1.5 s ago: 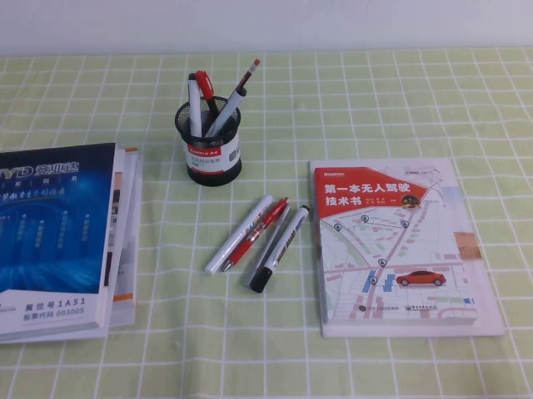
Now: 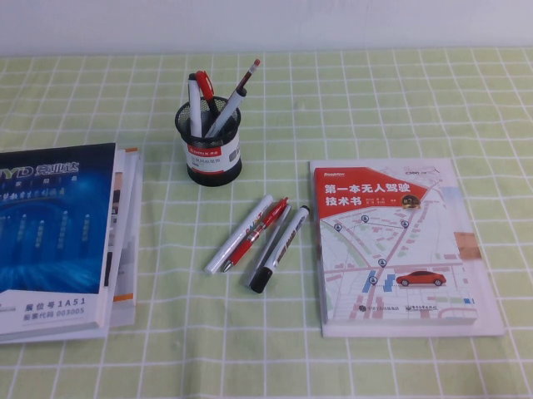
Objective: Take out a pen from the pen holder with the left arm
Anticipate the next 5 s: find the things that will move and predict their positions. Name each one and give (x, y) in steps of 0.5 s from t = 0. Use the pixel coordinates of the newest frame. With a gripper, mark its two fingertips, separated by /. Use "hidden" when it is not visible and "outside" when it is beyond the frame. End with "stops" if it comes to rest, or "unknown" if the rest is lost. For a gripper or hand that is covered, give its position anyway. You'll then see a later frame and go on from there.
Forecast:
robot's left gripper: outside outside outside (105, 171)/(105, 171) (192, 143)/(192, 143) (185, 163)/(185, 163) (203, 139)/(203, 139) (236, 111)/(236, 111) (236, 78)/(258, 93) (249, 51)/(273, 68) (244, 63)/(267, 78)

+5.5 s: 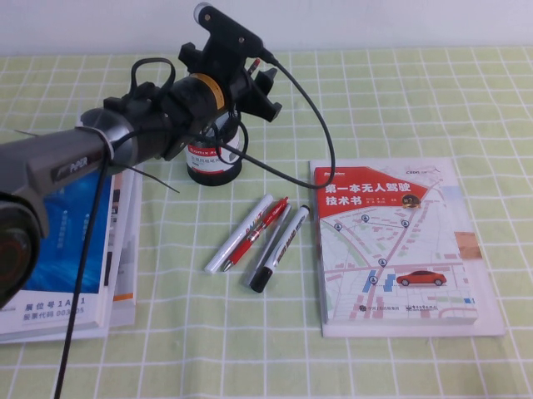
red and black pencil: (227, 110) (227, 110) (227, 110) (224, 102) (214, 84) (212, 53) (157, 90) (149, 168) (156, 239) (159, 256) (181, 245)
pen with red cap: hidden hidden hidden hidden (211, 120) (204, 136) (201, 136) hidden hidden (201, 135) hidden
white marker with black cap: hidden hidden hidden hidden (192, 128) (214, 131) (219, 124) stops
robot's left gripper: (247, 58)/(269, 73) (250, 58)/(270, 72) (255, 61)/(266, 69) (259, 65)/(260, 66) (240, 40)/(240, 40) outside outside (171, 109)/(171, 109) (194, 176)/(194, 176) (199, 199)/(199, 199) (222, 210)/(222, 210)

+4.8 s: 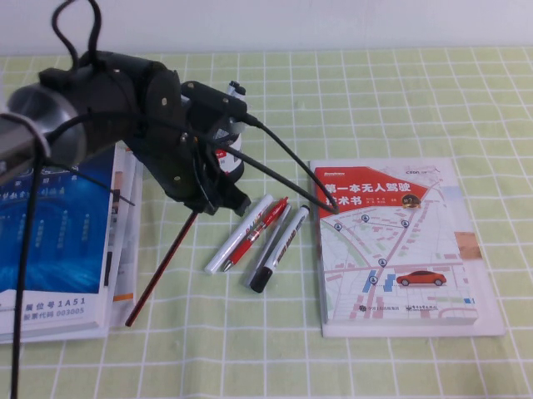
red and black pencil: (170, 254) (198, 232) (212, 235) (206, 226) (200, 217) (197, 214) stops
robot's left gripper: (212, 206)/(212, 206) (237, 190)/(238, 190) (257, 196)/(258, 197) (266, 185)/(266, 185) (268, 175)/(284, 186) (297, 177)/(298, 178) (152, 181)/(152, 181) (126, 223)/(126, 223) (39, 257)/(40, 257) outside outside

